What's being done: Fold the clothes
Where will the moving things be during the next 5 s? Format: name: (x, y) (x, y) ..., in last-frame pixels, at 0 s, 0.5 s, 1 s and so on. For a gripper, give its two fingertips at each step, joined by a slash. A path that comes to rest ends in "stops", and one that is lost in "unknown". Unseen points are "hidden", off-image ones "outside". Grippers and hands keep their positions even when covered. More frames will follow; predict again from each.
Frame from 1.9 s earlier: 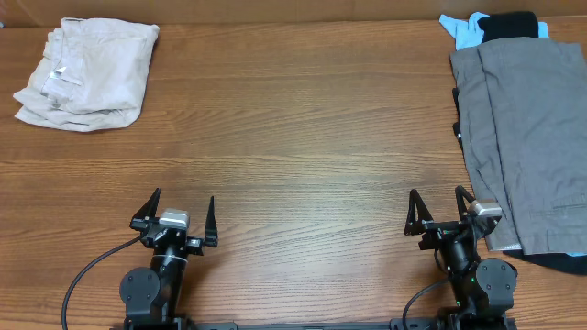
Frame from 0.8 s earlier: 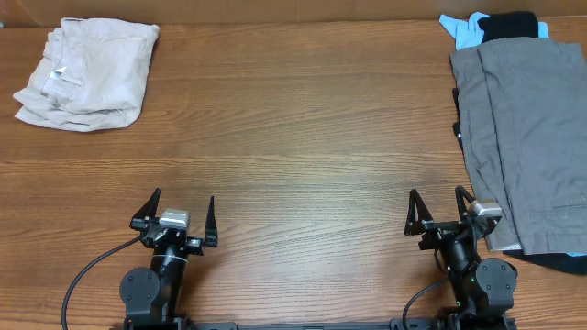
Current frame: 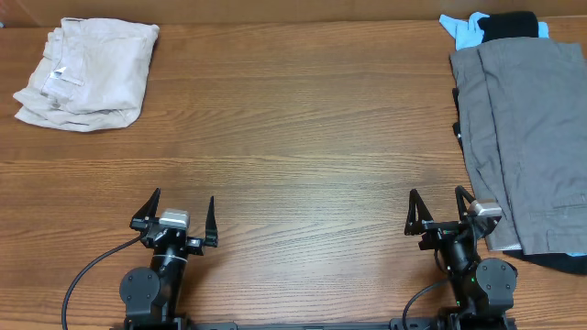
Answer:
robot's left gripper: (161, 190)/(211, 198) (161, 190)/(211, 198) (161, 190)/(211, 198) (162, 190)/(212, 197) (154, 184)/(208, 193) (158, 158)/(210, 168) (160, 132)/(210, 141) (168, 132)/(215, 140) (176, 138)/(220, 142) (175, 130)/(219, 135) (175, 129)/(219, 132)
robot's right gripper: (413, 190)/(457, 188) (413, 190)/(457, 188) (413, 190)/(457, 188) (414, 189)/(457, 186) (421, 185)/(467, 180) (426, 173)/(473, 169) (420, 143)/(467, 145) (403, 132)/(446, 137) (421, 125)/(462, 136) (494, 125)/(527, 148) (509, 135)/(531, 151)

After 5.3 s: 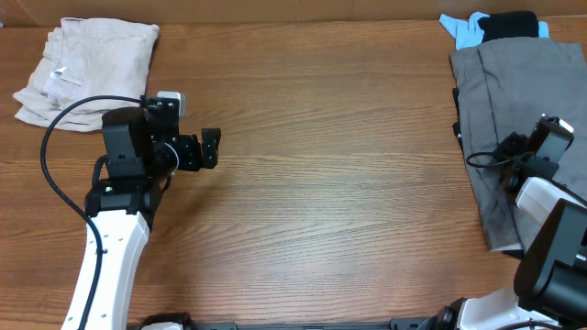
grey shorts: (526, 143) (525, 141) (510, 139) (445, 141) (367, 153) (336, 163) (336, 163) (336, 163) (336, 163) (336, 163) (325, 152)
robot's left gripper: (175, 128)/(218, 132) (179, 123)/(212, 125) (182, 123)/(209, 124) (156, 110)/(183, 109) (140, 111)/(172, 108) (135, 111)/(177, 107) (200, 110)/(239, 116) (223, 85)/(258, 94) (231, 96)/(261, 103) (244, 103)/(249, 105) (233, 69)/(233, 69)
robot's right gripper: (519, 144)/(523, 146) (524, 139)/(524, 139) (483, 114)/(483, 114) (340, 112)/(340, 112) (240, 159)/(240, 158) (229, 164)/(269, 153) (327, 101)/(367, 110) (327, 105)/(367, 113) (329, 108)/(368, 116) stops

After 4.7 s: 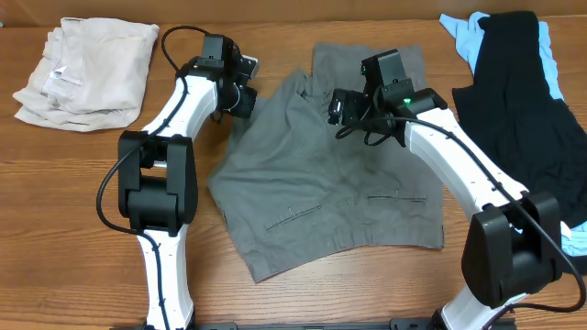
grey shorts: (336, 163) (317, 145) (315, 146) (315, 146) (315, 146) (315, 146) (315, 146) (317, 144) (324, 141) (332, 138) (333, 138)
robot's left gripper: (246, 104)/(246, 104) (205, 44)/(206, 44) (167, 66)/(208, 71) (191, 65)/(234, 70) (199, 52)/(244, 59) (201, 46)/(246, 54) (211, 42)/(255, 51) (217, 39)/(262, 50) (243, 34)/(286, 48) (280, 19)/(320, 36) (321, 49)/(356, 65)
robot's right gripper: (332, 110)/(371, 118) (333, 113)/(372, 121) (343, 136)/(385, 144) (353, 151)/(395, 161) (340, 179)/(382, 188) (345, 205)/(386, 212) (346, 209)/(386, 215) (387, 196)/(423, 216) (412, 164)/(441, 190) (422, 162)/(452, 188) (422, 127)/(456, 150)

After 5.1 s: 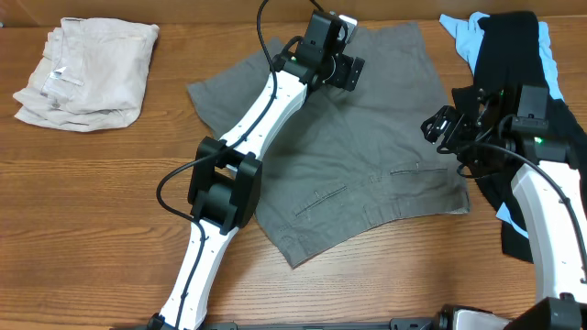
grey shorts: (333, 138) (333, 138) (333, 138) (288, 148) (252, 156) (252, 156) (255, 154) (281, 147) (308, 142) stops
robot's left gripper: (322, 52)/(357, 66) (345, 75)/(362, 86) (329, 98)/(330, 98) (237, 115)/(247, 115) (226, 132)/(237, 131) (224, 97)/(250, 96) (213, 43)/(241, 41) (207, 31)/(235, 30) (215, 39)/(243, 39) (205, 50)/(234, 51) (199, 92)/(230, 92)
robot's right gripper: (423, 126)/(458, 149) (424, 127)/(459, 150) (424, 127)/(459, 150) (421, 128)/(455, 151) (385, 144)/(420, 162) (381, 142)/(408, 154) (391, 147)/(392, 147) (413, 102)/(413, 102) (427, 86)/(451, 98) (422, 75)/(461, 91) (421, 164)/(463, 181)

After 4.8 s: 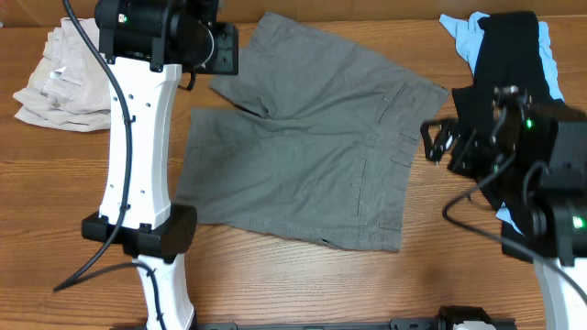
robot's left gripper: (205, 59)/(235, 59) (182, 135)/(216, 134) (187, 190)/(214, 186) (195, 204)/(220, 201) (185, 218)/(209, 216) (177, 217)/(204, 215) (170, 196)/(201, 194) (162, 209)/(190, 204) (183, 213)/(183, 212) (183, 212)/(183, 212) (186, 207)/(186, 207)
robot's right gripper: (422, 129)/(465, 144) (401, 191)/(443, 210) (385, 219)/(424, 239) (380, 218)/(417, 239) (379, 215)/(416, 236) (379, 212)/(416, 233) (380, 213)/(418, 232) (381, 215)/(419, 234) (382, 221)/(419, 240) (377, 243)/(402, 259) (376, 237)/(389, 246)

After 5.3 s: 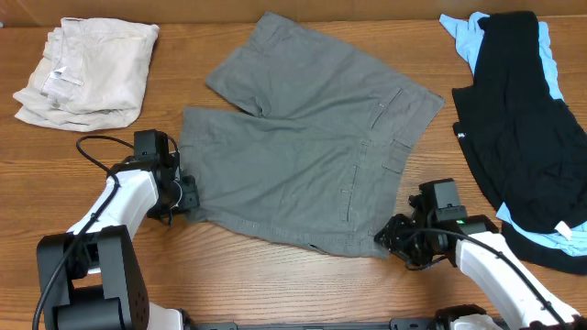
grey shorts: (308, 145) (308, 145) (307, 126) (293, 139) (281, 160) (285, 160) (286, 158) (283, 153) (284, 153) (291, 149) (317, 136)
robot's left gripper: (186, 205)/(187, 205) (187, 204)/(187, 204) (169, 151)/(170, 151) (132, 120)/(132, 120) (165, 113)/(165, 113) (218, 74)/(219, 74) (228, 76)/(250, 78) (185, 72)/(232, 73) (183, 75)/(230, 78) (182, 86)/(229, 89) (206, 90)/(240, 92)
robot's right gripper: (376, 241)/(389, 249) (380, 252)/(380, 252) (396, 213)/(397, 213) (420, 229)/(420, 229) (413, 223)/(413, 223) (421, 188)/(422, 188) (402, 180)/(420, 190) (388, 178)/(426, 200) (382, 196)/(403, 209) (406, 193)/(407, 194) (436, 137)/(436, 137)

